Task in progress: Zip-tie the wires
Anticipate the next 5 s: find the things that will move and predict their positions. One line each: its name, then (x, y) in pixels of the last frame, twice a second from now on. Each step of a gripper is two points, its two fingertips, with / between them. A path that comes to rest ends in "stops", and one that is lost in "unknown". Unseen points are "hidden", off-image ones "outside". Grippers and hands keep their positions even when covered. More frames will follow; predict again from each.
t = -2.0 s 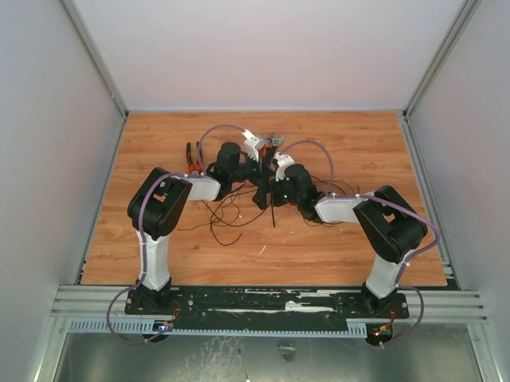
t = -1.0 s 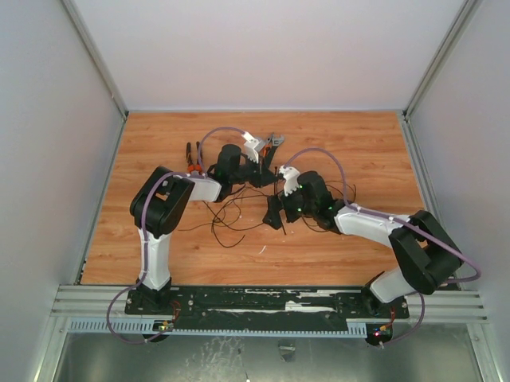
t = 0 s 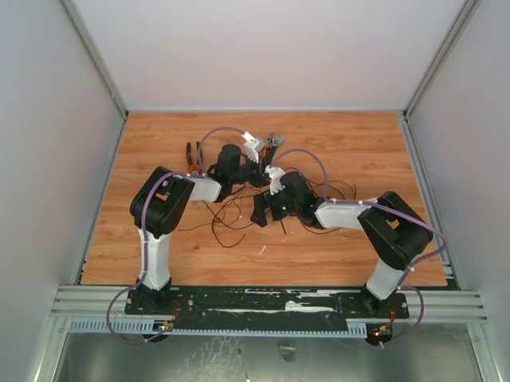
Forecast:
left gripper: (277, 178)/(277, 181) (277, 178)/(276, 181) (277, 180)/(276, 182) (280, 181)/(279, 184) (281, 183)/(280, 186) (282, 187)/(280, 190) stops
right gripper: (262, 227)/(277, 220) (260, 220)/(274, 213) (271, 226)/(280, 216) (288, 234)/(280, 219) (283, 234)/(282, 224) (276, 237)/(283, 228) (278, 226)/(283, 219) (282, 206)/(287, 203) (285, 190)/(289, 191) (280, 192)/(284, 193) (274, 198)/(278, 198)

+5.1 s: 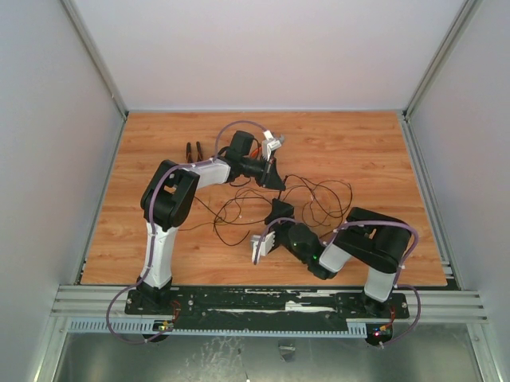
right gripper: (273, 199)/(277, 200) (275, 200)/(279, 201) (281, 190)/(285, 191) (277, 189)/(281, 189) (274, 191)/(278, 193) (274, 193)/(278, 193) (269, 196)/(273, 197) (266, 198)/(270, 199) (264, 203)/(268, 205) (263, 217)/(267, 217) (264, 225)/(267, 226)

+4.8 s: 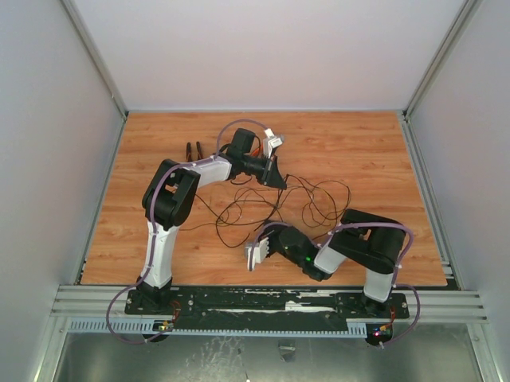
bundle of thin black wires: (272, 208) (272, 209) (269, 212) (265, 215) (260, 217) stops
black zip tie: (276, 206) (277, 205) (283, 197) (277, 199) (271, 202) (270, 203) stops
left gripper: (287, 188)/(285, 189) (287, 187)/(285, 189) (288, 182)/(287, 185) (281, 185)/(279, 187) (273, 188)/(272, 190) stops
right gripper: (263, 227)/(266, 226) (267, 223)/(269, 225) (273, 209)/(276, 208) (272, 214)/(274, 212) (271, 218)/(272, 216) stops

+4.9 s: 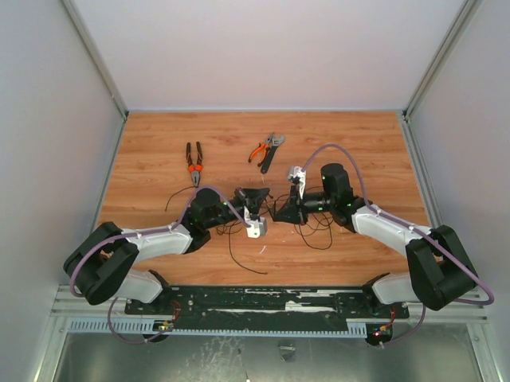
left gripper: (270, 189)/(269, 191) (274, 190)/(273, 193) (275, 193)/(274, 196) (274, 195)/(273, 199) (273, 194)/(273, 197) (273, 193)/(272, 196) (272, 194)/(272, 196) (271, 197)/(270, 200) stops

